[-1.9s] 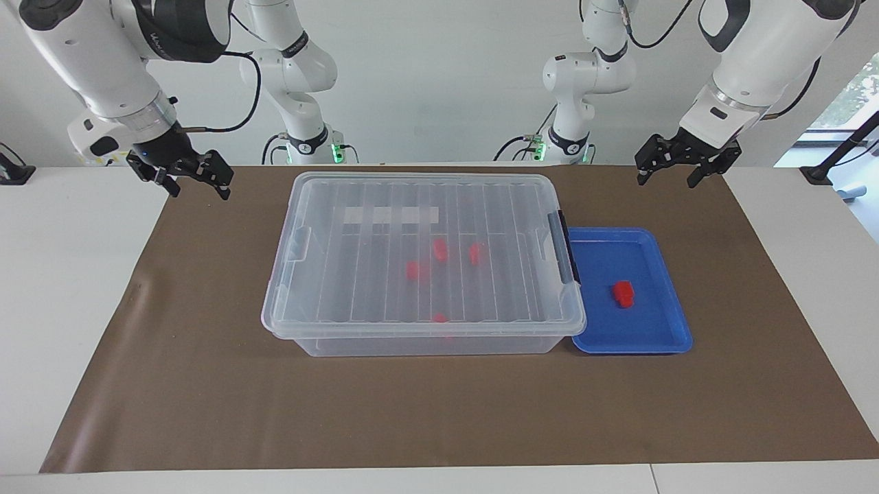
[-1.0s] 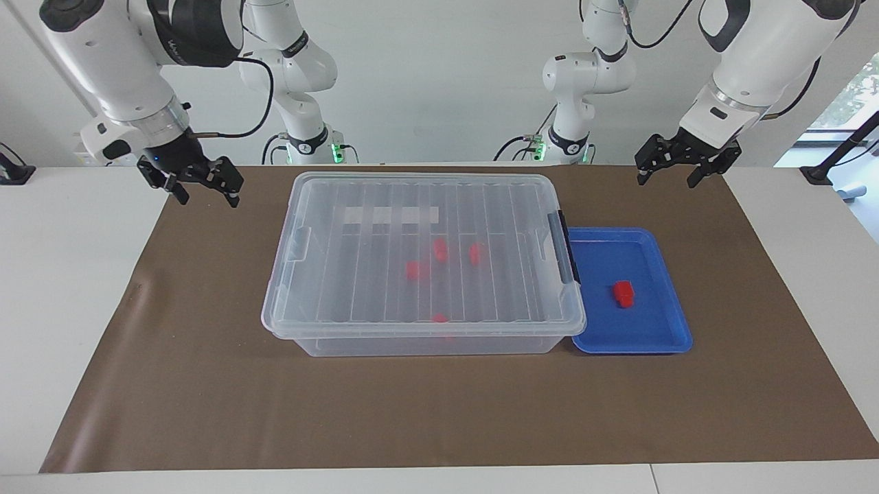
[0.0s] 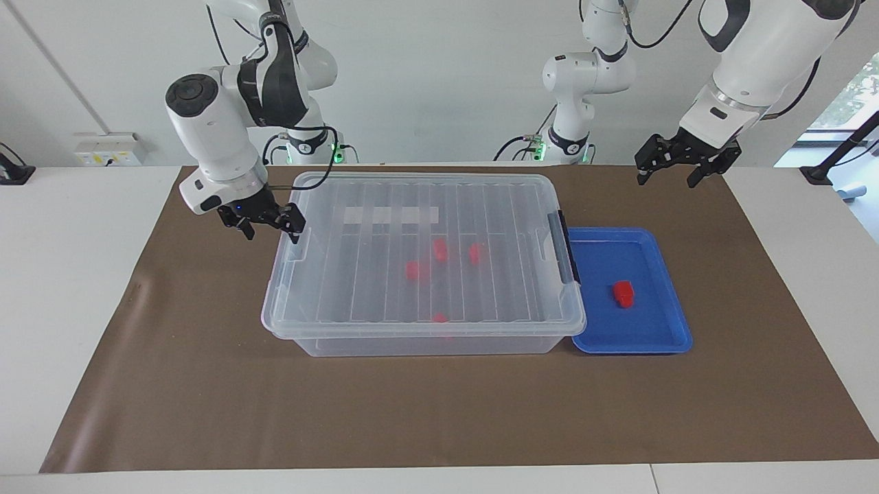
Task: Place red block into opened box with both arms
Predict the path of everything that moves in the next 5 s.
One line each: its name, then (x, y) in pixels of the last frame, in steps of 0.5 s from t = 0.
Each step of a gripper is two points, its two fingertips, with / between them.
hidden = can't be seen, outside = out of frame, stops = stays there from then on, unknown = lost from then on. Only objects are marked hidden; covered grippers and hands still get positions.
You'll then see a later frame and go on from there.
clear plastic lid: (424, 252) (415, 252) (390, 252) (360, 252) (333, 251) (312, 251) (305, 251) stops
red block: (624, 294) (624, 294) (624, 294) (624, 294) (624, 294) (624, 294) (625, 292) (631, 277) (627, 247) (547, 240) (511, 272)
robot's left gripper: (645, 180)/(692, 182) (645, 180)/(691, 182) (645, 197)/(691, 199) (630, 248)/(672, 248) (617, 279)/(655, 278) (614, 296)/(649, 295) (613, 299)/(631, 298) (628, 281)/(641, 281) (623, 246)/(638, 245) (538, 241)/(554, 240) (501, 277)/(515, 276)
robot's right gripper: (253, 237)/(294, 241) (241, 241)/(282, 243) (216, 243)/(258, 242) (188, 244)/(231, 241) (159, 243)/(203, 239) (138, 241)/(183, 236) (131, 239)/(176, 235) (132, 234)/(179, 228) (168, 199)/(219, 195) (194, 189)/(243, 188) (192, 192)/(242, 191)

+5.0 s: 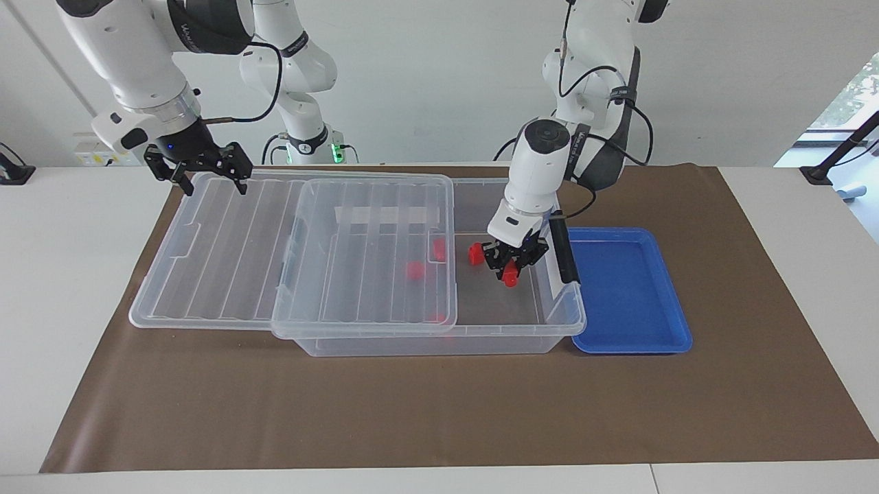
clear plastic lid: (305, 251) (305, 251) (305, 251) (305, 251) (305, 251) (305, 251) (305, 251) (325, 252) (357, 252) (393, 252) (415, 252)
red block: (510, 273) (501, 293) (505, 300) stops
robot's left gripper: (501, 278)/(515, 276) (491, 298)/(505, 297) (483, 297)/(518, 294) (499, 253)/(539, 249) (563, 235)/(606, 232) (625, 224)/(670, 222) (640, 198)/(685, 198) (654, 184)/(702, 185) stops
robot's right gripper: (192, 192)/(242, 191) (191, 192)/(241, 191) (191, 192)/(240, 191) (193, 193)/(238, 193) (169, 209)/(174, 208) (144, 227)/(144, 227) (156, 239)/(156, 239) (175, 244)/(176, 244) (214, 249)/(215, 249) (249, 249)/(250, 249) (271, 248)/(271, 248)

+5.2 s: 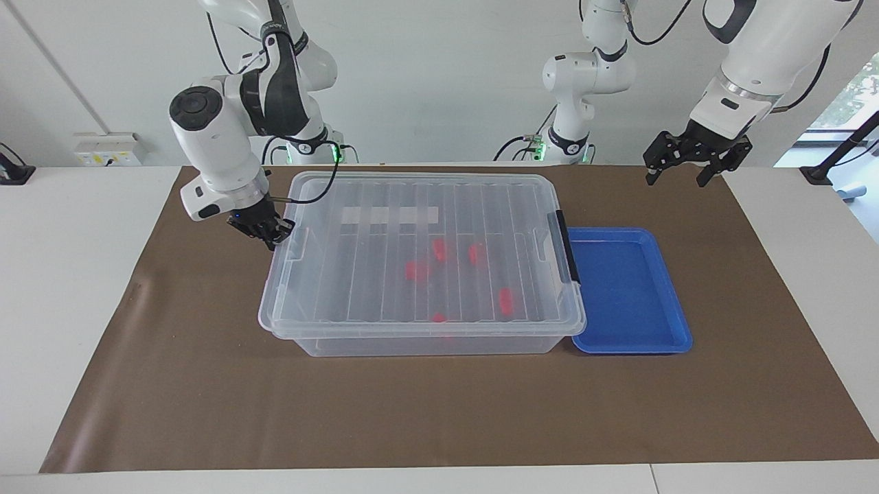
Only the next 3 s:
robot's right gripper: (274, 247)/(275, 247) (273, 244)/(273, 244) (234, 208)/(237, 208) (187, 196)/(228, 198) stops

